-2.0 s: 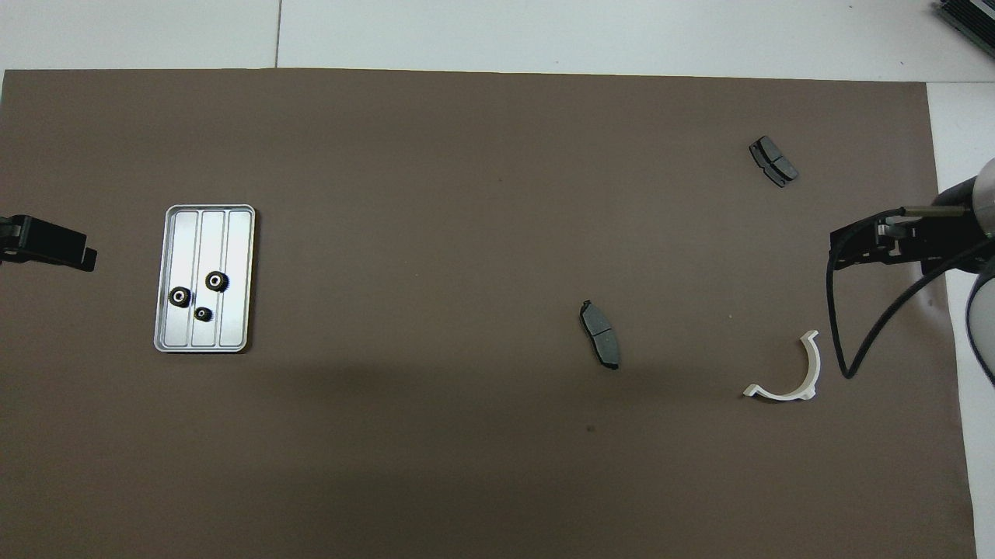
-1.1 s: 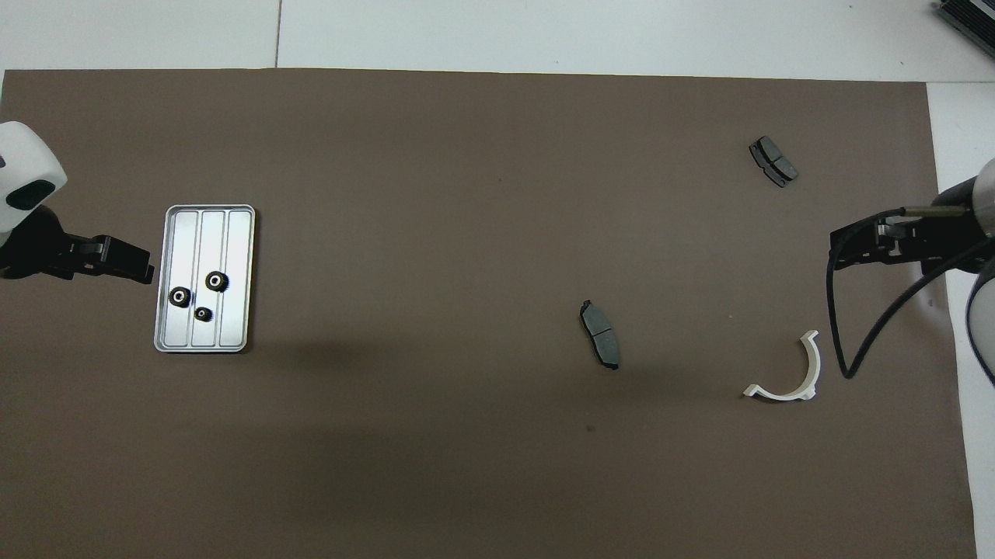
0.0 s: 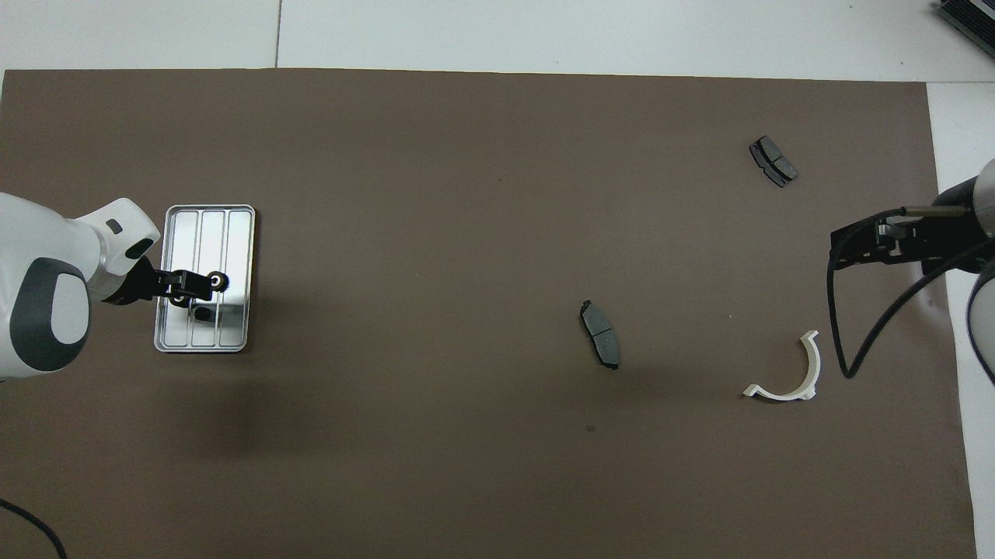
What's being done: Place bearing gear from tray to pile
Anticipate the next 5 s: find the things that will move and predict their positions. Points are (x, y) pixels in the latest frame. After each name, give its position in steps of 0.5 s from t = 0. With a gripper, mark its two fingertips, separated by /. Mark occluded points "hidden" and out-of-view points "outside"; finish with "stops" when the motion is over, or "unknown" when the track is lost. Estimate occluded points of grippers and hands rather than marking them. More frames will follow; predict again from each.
robot's left gripper: (205, 292)/(149, 293) (220, 313)/(170, 314) (231, 320)/(187, 321) (229, 322)/(192, 323) (225, 320)/(190, 322) (221, 313)/(190, 315) (213, 308)/(187, 311) (212, 309)/(190, 312) stops

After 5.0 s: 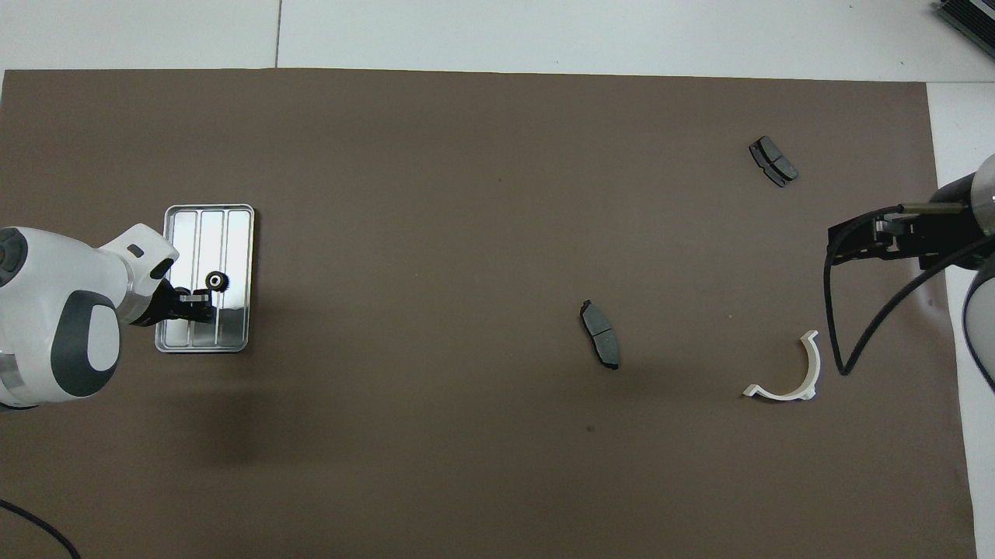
small black bearing gear: (204, 314) hidden hidden hidden hidden hidden (482, 325) (482, 325) (482, 325) hidden hidden
robot's left gripper: (205, 309)/(191, 311) (186, 281)/(171, 282) (246, 264)/(231, 268) (369, 285)/(354, 291) (465, 305)/(452, 311) (503, 303)/(465, 322) (423, 247)/(374, 278) (297, 237)/(241, 256) (216, 241)/(163, 248) (224, 251)/(178, 256) (230, 263)/(191, 267)
robot's right gripper: (922, 258)/(835, 254) (923, 258)/(836, 254) (923, 258)/(836, 254) (928, 258)/(841, 254) (944, 259)/(857, 252) (923, 242)/(838, 236) (815, 242)/(737, 240) (675, 253)/(608, 252) (582, 270)/(523, 270) (526, 306)/(471, 308) (508, 316)/(465, 318)

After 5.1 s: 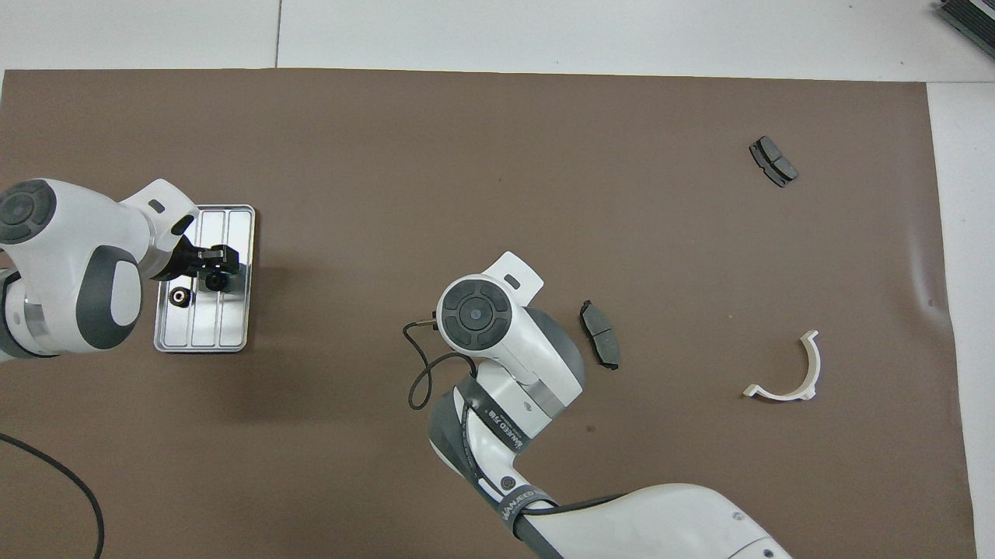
black bearing gear: (216, 281) (216, 281) (216, 281) (216, 281) (216, 279) (228, 271) (325, 276) (434, 295) (459, 301) stops
robot's left gripper: (230, 265)/(192, 269) (230, 269)/(197, 272) (227, 270)/(199, 273) (223, 271)/(204, 272) (223, 270)/(204, 272) (229, 257)/(209, 260) (334, 264)/(315, 271) (435, 280)/(417, 289) (473, 278)/(433, 296) (424, 255)/(375, 282) (303, 243)/(249, 259)
robot's right gripper: (507, 316)/(466, 318) (499, 321)/(472, 322) (498, 319)/(485, 319) (569, 269)/(555, 269) (654, 232)/(640, 233) (693, 206)/(680, 206) (692, 186)/(669, 184) (710, 179)/(657, 175) (758, 190)/(700, 187) (773, 212)/(710, 211) (643, 247)/(581, 242)

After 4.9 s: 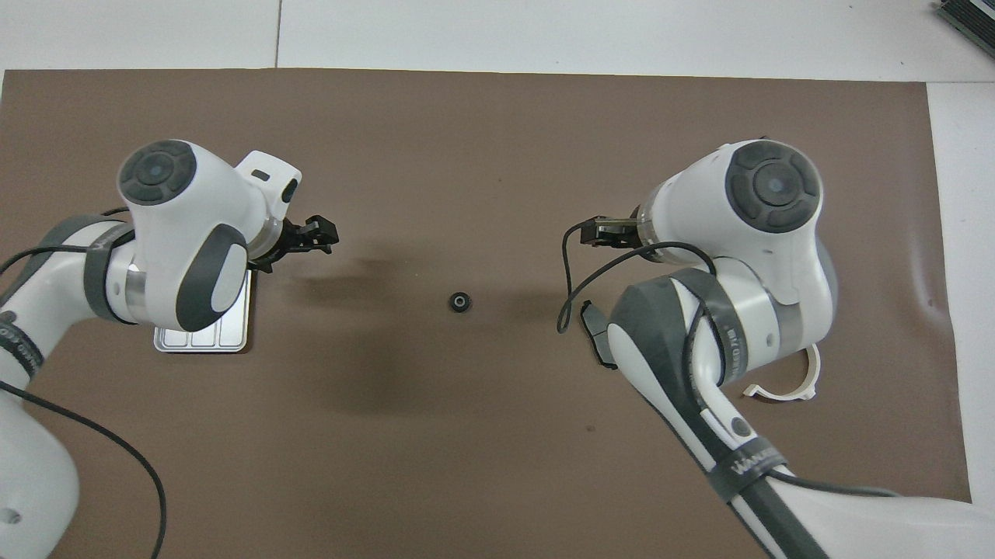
black bearing gear: hidden (180, 297) (180, 297) (180, 297) (180, 297) (180, 297) (183, 297) (185, 295) (184, 283) (264, 280) (373, 297)
robot's left gripper: (328, 246)/(274, 265) (217, 246)/(160, 254) (192, 262)/(137, 266) (198, 275)/(151, 279) (199, 283)/(158, 287) (198, 290)/(164, 294) (194, 288)/(169, 291) (193, 288)/(172, 291) (191, 274)/(170, 277) (267, 268)/(246, 274) (380, 287)/(361, 297)
robot's right gripper: (664, 242)/(602, 238) (564, 264)/(503, 258) (506, 284)/(449, 280) (490, 289)/(436, 287) (485, 307)/(437, 308) (476, 304)/(439, 304) (472, 302)/(446, 302) (477, 295)/(457, 295) (556, 267)/(536, 265) (692, 273)/(671, 274) (773, 281)/(752, 283)

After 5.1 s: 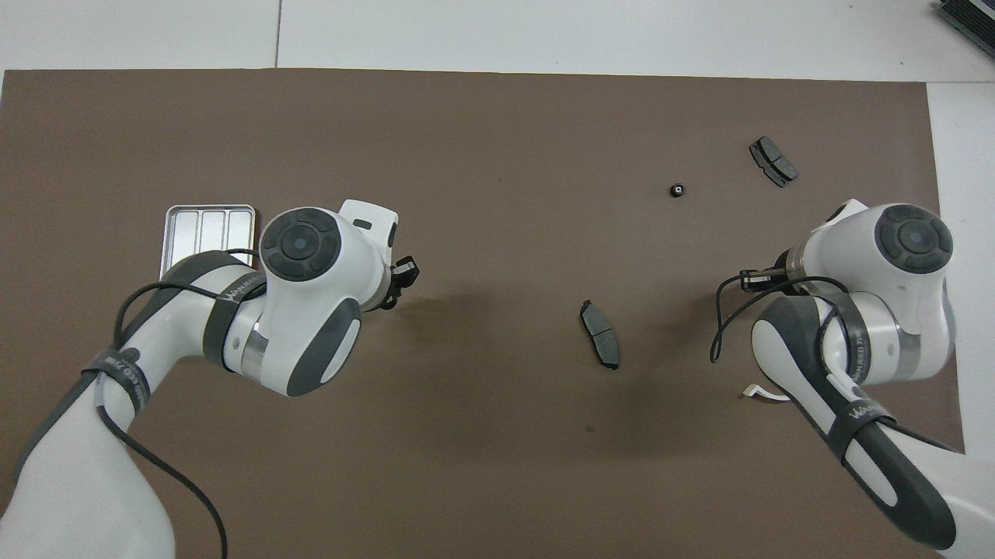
black bearing gear: (387, 300) hidden (466, 309) (466, 309) (466, 309) (466, 309) hidden hidden hidden hidden hidden
robot's left gripper: (395, 288)/(377, 299) (473, 296)/(454, 308) (469, 266)/(423, 297) (333, 244)/(276, 271) (204, 247)/(138, 258) (159, 228)/(90, 234) (200, 229)/(131, 230) (171, 199)/(96, 199) stops
robot's right gripper: (777, 283)/(756, 284) (794, 287)/(772, 288) (804, 273)/(751, 277) (717, 251)/(659, 253) (604, 250)/(547, 246) (526, 273)/(471, 267) (503, 292)/(450, 289) (485, 308)/(450, 307) (479, 310)/(458, 310) (485, 304)/(466, 302) (559, 298)/(539, 295)

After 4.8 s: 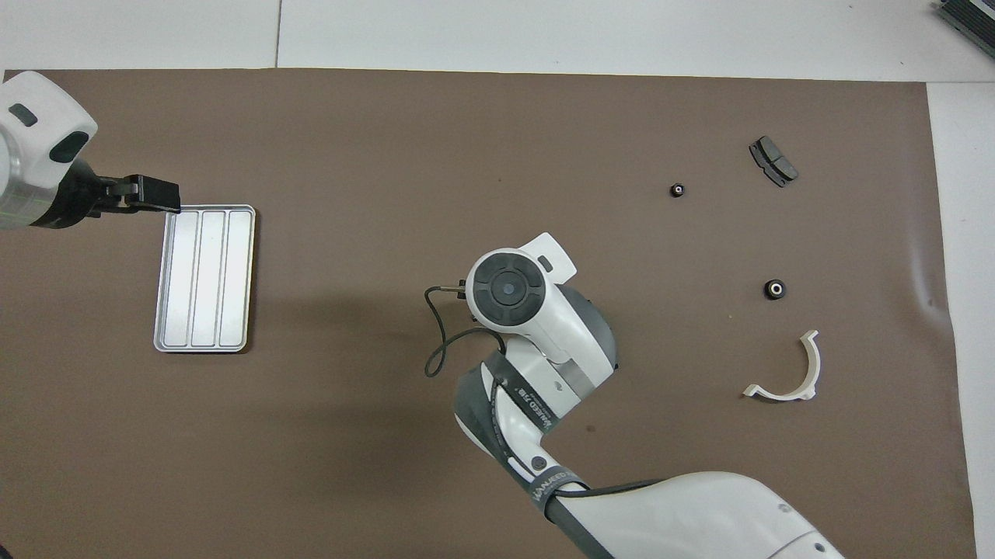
robot's left gripper: (171, 202)/(96, 207) (171, 205)/(95, 205) (163, 207)/(86, 207) (147, 207)/(67, 208) (139, 207)/(58, 209) (139, 207)/(58, 209) (149, 208)/(69, 208) (141, 207)/(60, 208) stops
robot's right gripper: (514, 297)/(495, 294) (613, 306)/(593, 305) (681, 327)/(660, 326) (710, 329)/(672, 329) (772, 272)/(708, 268) (910, 249)/(829, 239) outside/(915, 230) (993, 245)/(905, 235) (979, 254)/(889, 246) (957, 253)/(868, 248) unknown

